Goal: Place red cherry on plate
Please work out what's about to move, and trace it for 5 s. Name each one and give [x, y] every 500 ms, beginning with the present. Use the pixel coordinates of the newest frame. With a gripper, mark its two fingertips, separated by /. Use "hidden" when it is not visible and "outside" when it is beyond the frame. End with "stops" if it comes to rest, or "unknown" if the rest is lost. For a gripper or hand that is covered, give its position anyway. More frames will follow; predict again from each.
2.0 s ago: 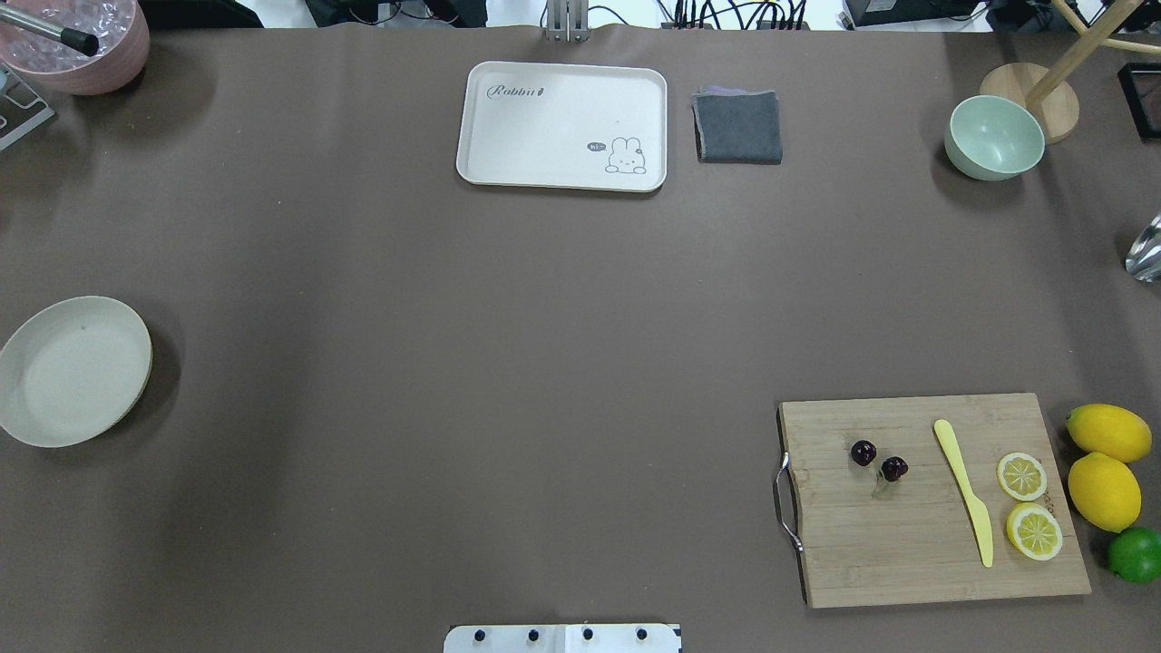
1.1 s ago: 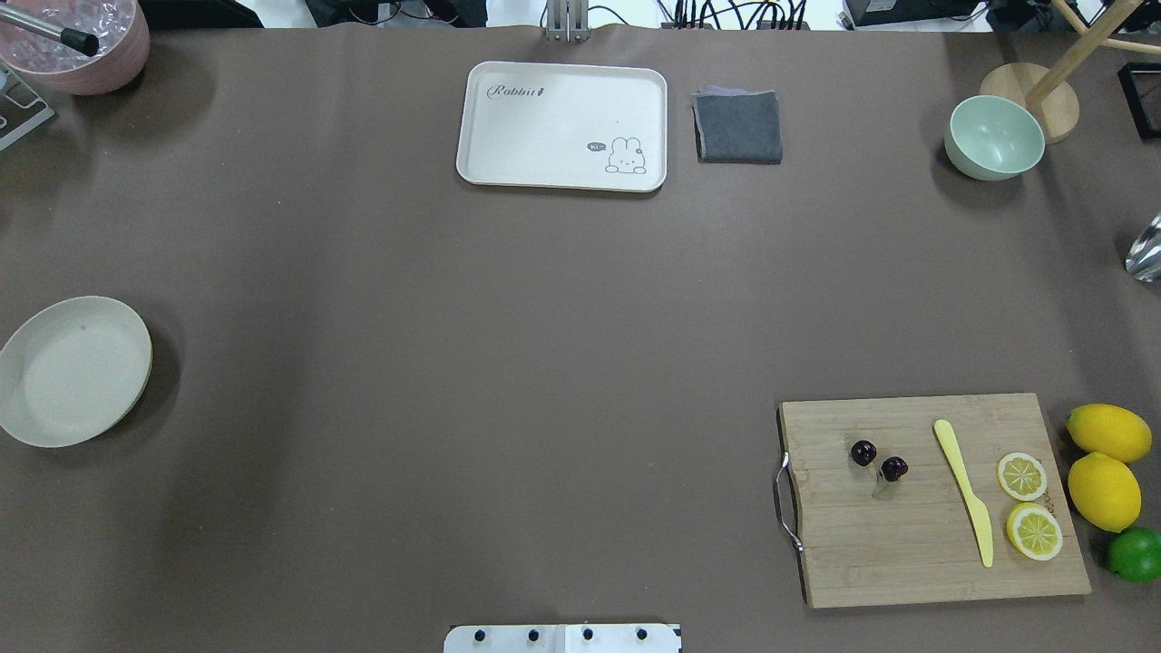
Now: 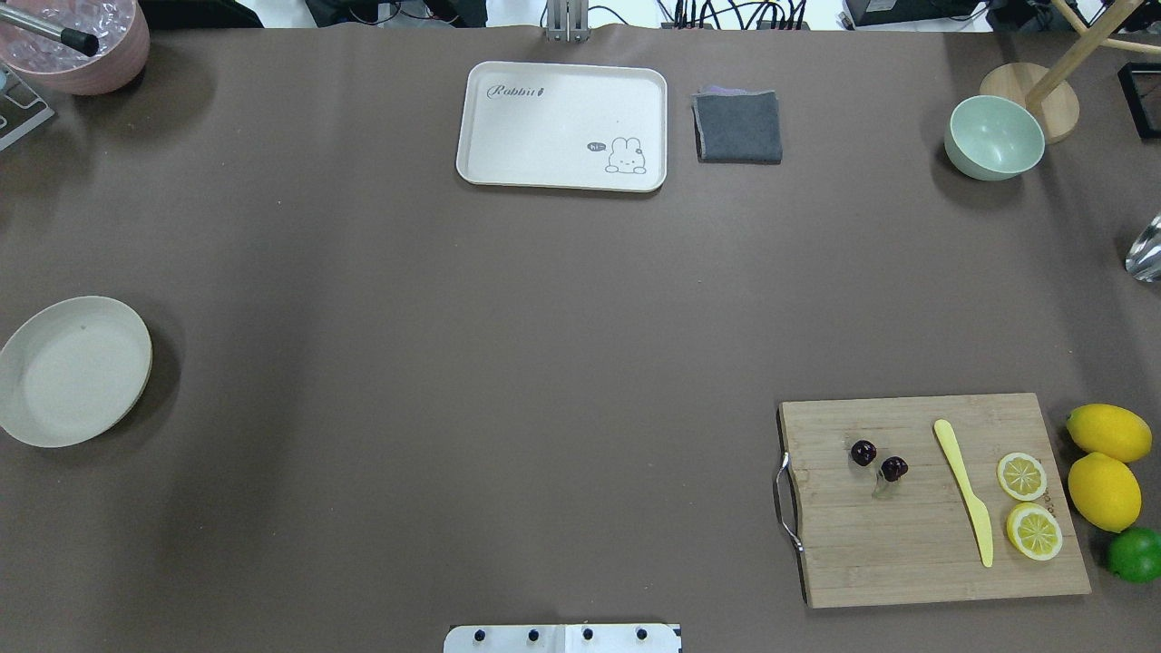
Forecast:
robot's left gripper: outside outside outside outside outside outside outside outside outside/[11, 348] outside/[35, 367] [10, 368]/[35, 375]

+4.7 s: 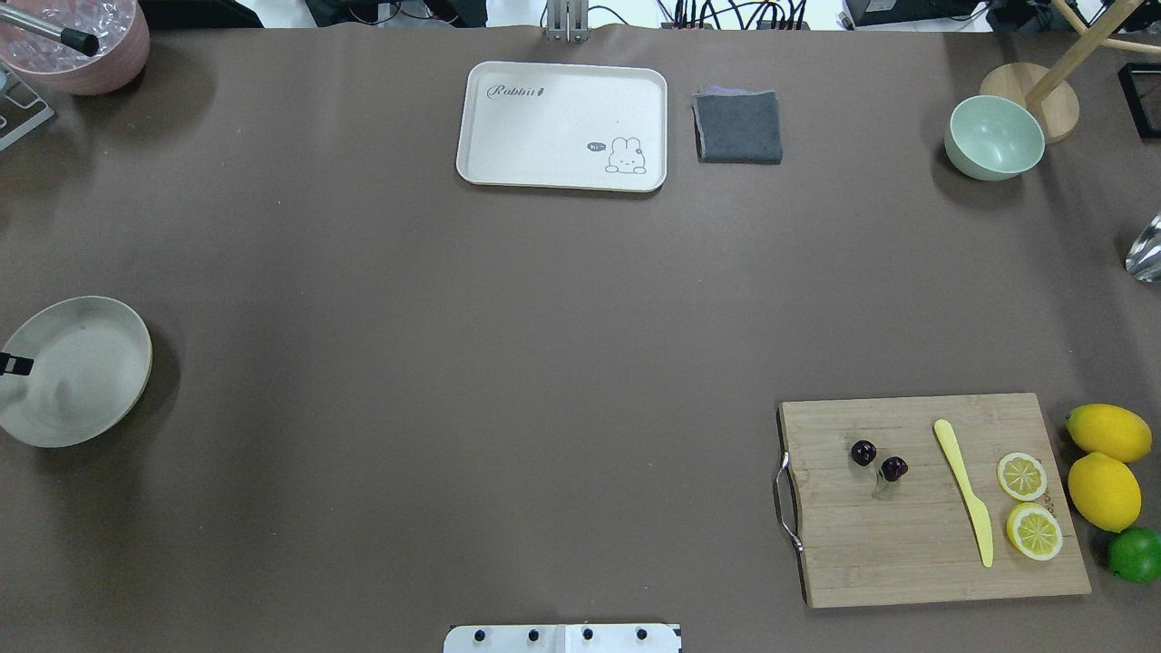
round cream plate: [74, 370] [74, 370] [73, 388] [93, 331] [198, 262] [328, 209] [496, 284] [551, 363] [558, 373] stops
robot's left gripper: [1, 362]/[38, 372] [11, 370]/[34, 376] [22, 374]/[24, 375] [34, 331]/[36, 332] [99, 240]/[101, 239] [254, 217]/[257, 216] [433, 299]/[435, 298] [484, 384]/[487, 383] [484, 369]/[497, 365] [449, 296]/[505, 275] [419, 239]/[485, 222]
robot's right gripper: outside outside outside outside outside outside [1138, 169]/outside [1059, 191]/[1132, 192] [1002, 227]/[1072, 224] [939, 275]/[1010, 269] [887, 364]/[948, 341]

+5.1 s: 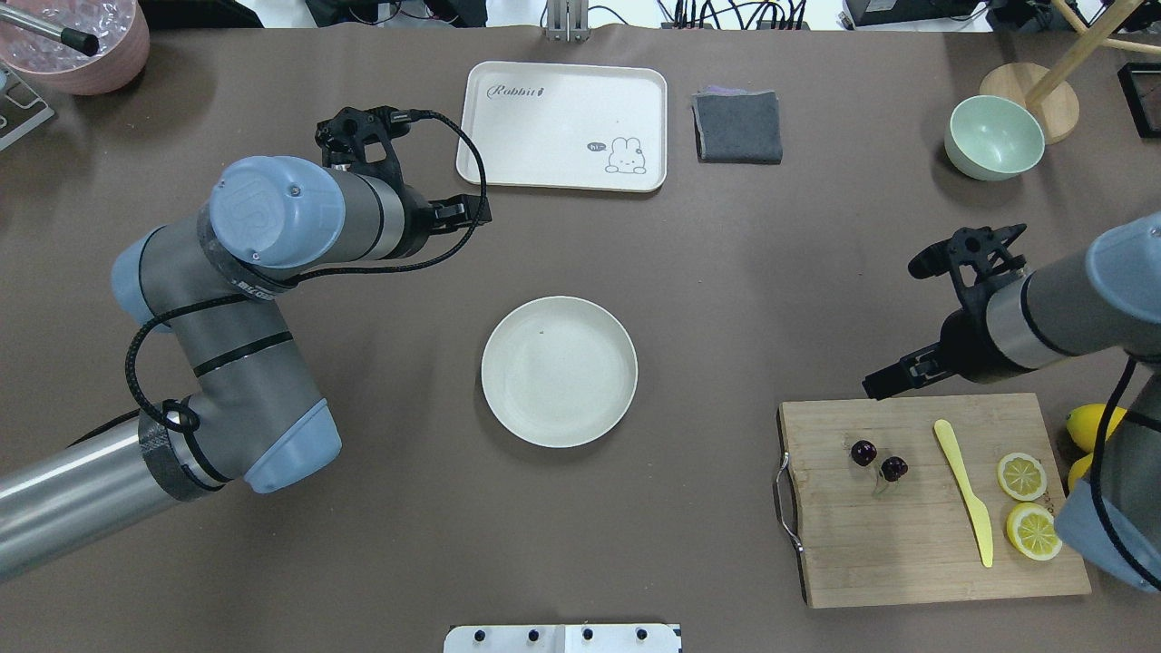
pair of dark red cherries: [880, 463] [880, 463] [880, 463] [875, 461] [862, 450] [832, 412] [713, 341] [630, 324] [583, 355] [556, 383] [553, 388]
robot's left gripper: [414, 230]/[481, 216] [408, 219]/[475, 207] [409, 223]/[476, 211] [410, 224]/[477, 213] [410, 224]/[477, 213] [407, 222]/[474, 210] [384, 191]/[450, 177] [328, 163]/[394, 154] [285, 140]/[351, 133] [273, 136]/[339, 134] [265, 153]/[331, 153]
robot's right gripper: [868, 389]/[928, 364] [821, 457]/[881, 429] [821, 469]/[881, 442] [825, 466]/[876, 445] [837, 452]/[854, 445] [809, 409]/[827, 403] [690, 335]/[709, 331] [598, 308]/[618, 305] [560, 349]/[578, 345] [528, 375]/[549, 371] [527, 352]/[586, 343]

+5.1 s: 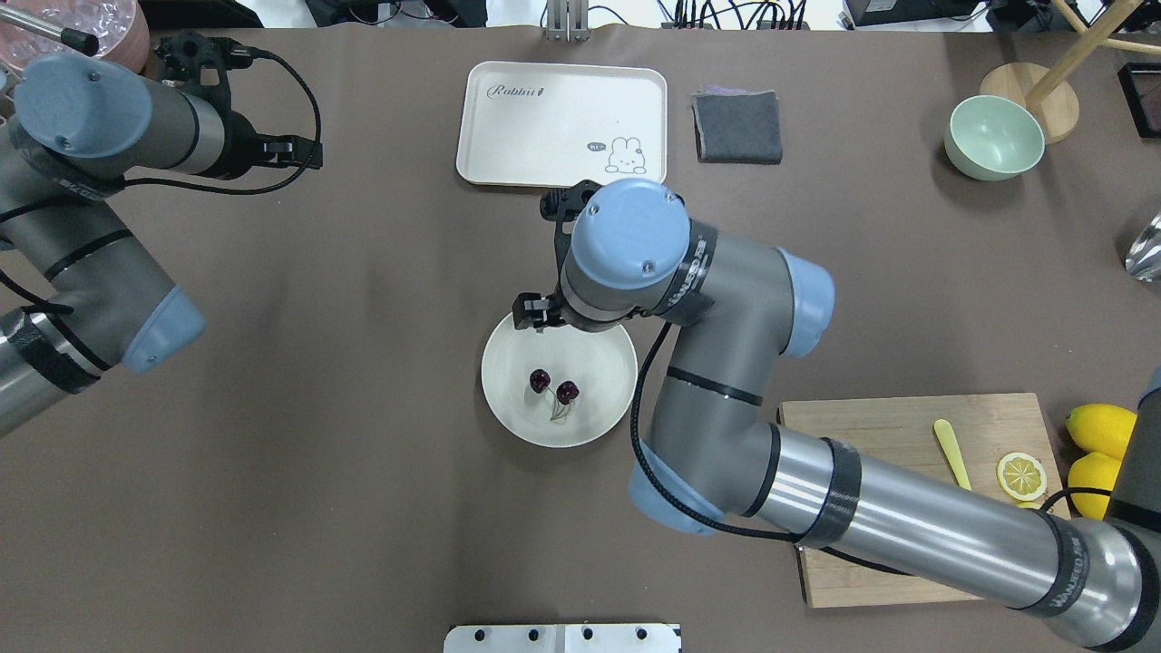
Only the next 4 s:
robot's left gripper: [252, 160]/[318, 161] [118, 136]/[184, 148] outside outside outside outside outside stops
robot's right gripper: [539, 327]/[610, 319] [680, 238]/[759, 229] [961, 190]/[1038, 172] outside outside outside outside outside outside

